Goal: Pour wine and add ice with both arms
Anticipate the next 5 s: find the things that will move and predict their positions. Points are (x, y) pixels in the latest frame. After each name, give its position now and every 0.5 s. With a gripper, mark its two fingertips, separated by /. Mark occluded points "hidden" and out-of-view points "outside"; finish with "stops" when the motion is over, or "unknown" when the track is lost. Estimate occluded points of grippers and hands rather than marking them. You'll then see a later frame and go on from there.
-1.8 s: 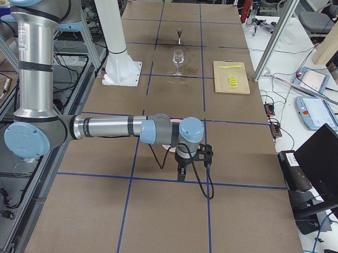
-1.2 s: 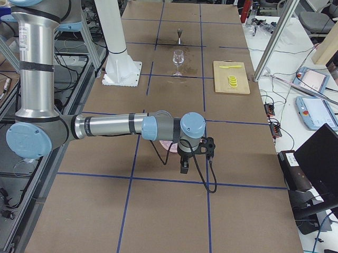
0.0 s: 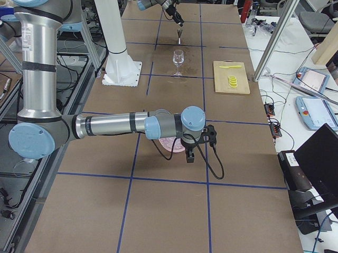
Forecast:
robot's left gripper: (183, 24)/(182, 27) (179, 27)/(177, 31) (177, 30)/(176, 34) (177, 32)/(176, 36) (178, 33)/(178, 38) (179, 35)/(178, 40) (179, 37)/(179, 41) (180, 38)/(179, 41) stops

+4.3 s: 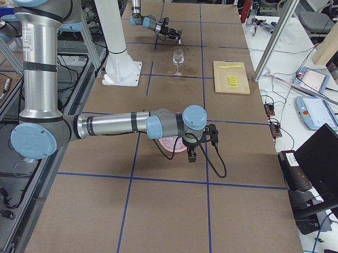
robot's right gripper: (188, 141)/(191, 158) (188, 141)/(190, 158) (188, 141)/(190, 159) (188, 141)/(190, 159) (189, 139)/(192, 157) (192, 136)/(195, 153) stops

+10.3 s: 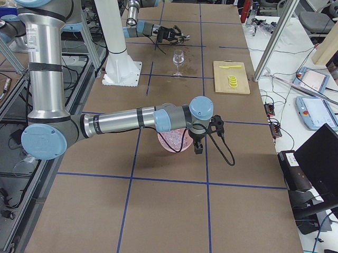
steel jigger: (183, 39) (183, 36) (183, 33) (183, 30) (183, 29) (182, 29) (182, 30) stops
clear ice cube: (173, 141) (173, 141) (173, 141) (173, 141) (173, 141) (173, 141) (173, 141) (173, 139) (175, 134) (177, 129) (188, 109)
robot's left gripper: (186, 38)/(185, 41) (187, 33)/(186, 36) (186, 31)/(186, 34) (185, 30)/(184, 32) (184, 30)/(183, 31) (183, 33)/(182, 34) stops
robot's right gripper: (193, 133)/(197, 150) (193, 133)/(197, 150) (193, 133)/(197, 150) (191, 126)/(194, 141) (186, 120)/(188, 134) (176, 126)/(177, 140) (173, 129)/(173, 142) (177, 128)/(177, 140) (176, 134)/(176, 138) (178, 126)/(178, 129) (189, 107)/(189, 111)

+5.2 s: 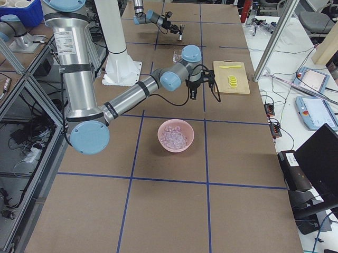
clear ice cube: (193, 99) (194, 83) (193, 73) (191, 64) (189, 54) (186, 51) (182, 48) (180, 49) (179, 52) (178, 57) (178, 60)
robot's left gripper: (182, 34)/(182, 35) (182, 33)/(182, 34) (182, 33)/(182, 34) (182, 33)/(182, 35) (182, 31)/(179, 35) (179, 30)/(176, 35) (176, 30)/(172, 35) (174, 28)/(169, 33) (174, 27)/(169, 32) (175, 25)/(169, 31) (179, 17)/(172, 23)
robot's right gripper: (194, 96)/(194, 100) (196, 80)/(196, 83) (195, 67)/(195, 71) (194, 60)/(193, 63) (190, 51)/(189, 54) (184, 47)/(183, 50) (182, 45)/(181, 48) (181, 48)/(180, 50) (180, 50)/(179, 53) (182, 47)/(177, 55) (182, 54)/(178, 64)

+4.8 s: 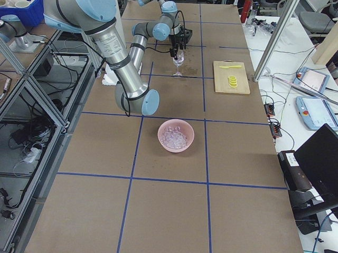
robot's left gripper: (178, 20)/(172, 26) (181, 11)/(174, 16) (186, 6)/(181, 9) (197, 2)/(194, 6) outside/(194, 2) outside outside outside stops
robot's right gripper: (181, 50)/(176, 59) (185, 65)/(181, 75) (190, 79)/(189, 90) (192, 92)/(193, 104) (187, 113)/(189, 127) (182, 129)/(183, 145) (180, 137)/(181, 154) (179, 142)/(179, 159) (181, 145)/(181, 162) stops

